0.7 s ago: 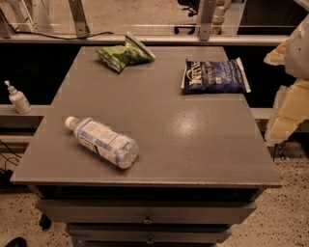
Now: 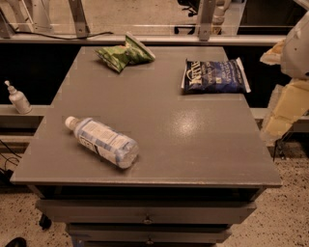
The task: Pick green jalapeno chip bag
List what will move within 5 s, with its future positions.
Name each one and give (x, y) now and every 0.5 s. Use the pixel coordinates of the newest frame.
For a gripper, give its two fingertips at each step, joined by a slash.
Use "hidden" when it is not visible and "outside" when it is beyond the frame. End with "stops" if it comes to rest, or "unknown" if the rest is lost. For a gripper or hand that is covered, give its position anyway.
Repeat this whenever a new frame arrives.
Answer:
robot gripper with yellow fingers: (265, 141)/(261, 59) (232, 128)/(232, 56) (199, 114)/(204, 52) (178, 108)/(190, 47) (168, 103)/(183, 48) (152, 96)/(172, 48) (139, 89)/(160, 46) (130, 79)/(149, 43) (122, 70)/(140, 40) (120, 58)/(133, 38) (125, 50)/(132, 40)

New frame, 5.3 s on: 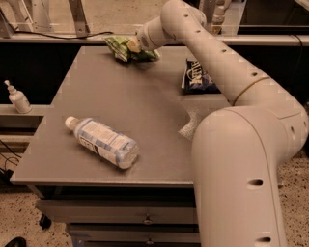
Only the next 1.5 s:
green jalapeno chip bag: (131, 50) (134, 50) (135, 43) (135, 37)
robot gripper with yellow fingers: (127, 47)/(132, 41) (131, 47)/(135, 40) (133, 40)/(137, 33) (134, 33)/(139, 26)

